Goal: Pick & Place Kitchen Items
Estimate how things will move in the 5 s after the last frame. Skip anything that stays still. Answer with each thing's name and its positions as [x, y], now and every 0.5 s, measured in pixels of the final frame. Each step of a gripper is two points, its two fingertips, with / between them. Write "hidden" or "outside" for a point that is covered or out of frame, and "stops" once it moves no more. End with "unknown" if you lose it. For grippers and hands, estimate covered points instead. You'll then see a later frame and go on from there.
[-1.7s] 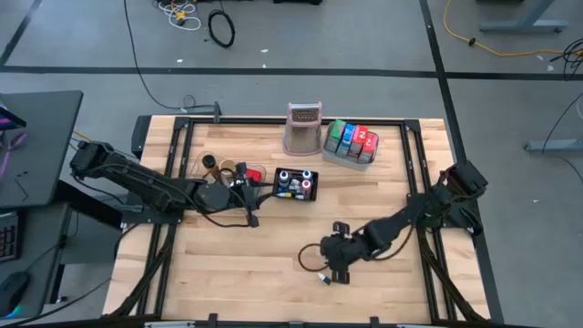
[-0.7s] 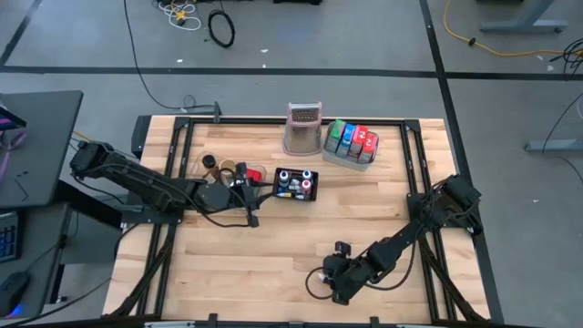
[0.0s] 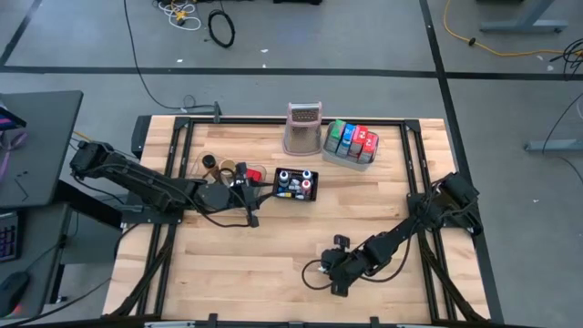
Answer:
small blue bottle with white cap: [324, 271] [310, 246] [295, 221] [291, 207] [290, 197] [289, 186] [293, 191] stops
robot's left gripper: [274, 184]/[276, 191] [274, 184]/[276, 191] [278, 196]/[279, 203] [259, 191]/[259, 200] [225, 171]/[225, 179] [222, 169]/[223, 177] [212, 166]/[212, 174] [201, 163]/[201, 171] [203, 170]/[203, 177] [213, 178]/[213, 185] [221, 181]/[221, 188]
robot's right gripper: [324, 272]/[325, 263] [319, 260]/[319, 254] [294, 228]/[295, 222] [286, 198]/[288, 193] [287, 190]/[289, 184] [286, 190]/[289, 180] [282, 196]/[285, 186] [285, 197]/[288, 187] [291, 202]/[293, 191] [313, 204]/[314, 193] [335, 218]/[334, 205]

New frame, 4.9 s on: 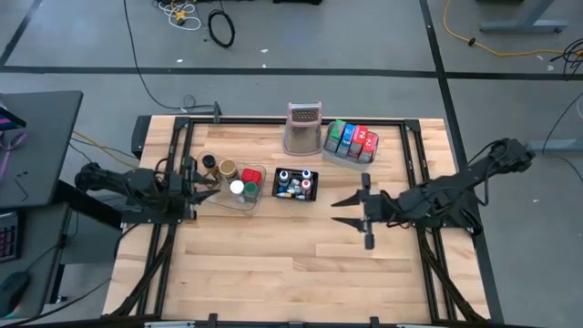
robot's left gripper: [220, 183]/[221, 190] [222, 179]/[222, 187] [226, 185]/[226, 192] [229, 192]/[228, 198] stops
robot's right gripper: [331, 217]/[331, 204] [350, 207]/[350, 195] [353, 205]/[353, 193] [353, 206]/[353, 194] [355, 211]/[354, 199] [362, 239]/[358, 227] [362, 224]/[358, 212] [362, 215]/[359, 204] [363, 222]/[359, 212] stops

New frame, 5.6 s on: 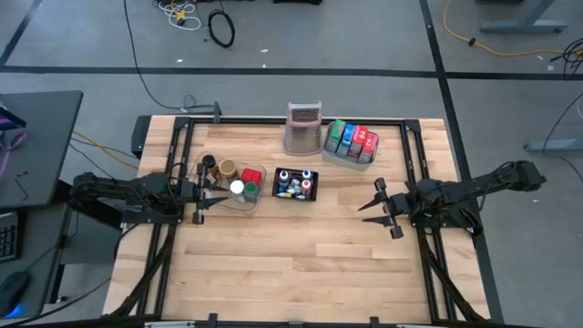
robot's right gripper: [361, 220]/[358, 210] [365, 218]/[361, 208] [364, 217]/[361, 206] [364, 217]/[361, 206] [364, 217]/[361, 206] [365, 216]/[362, 206] [364, 214]/[362, 203] [371, 207]/[369, 196] [372, 197]/[372, 186] stops

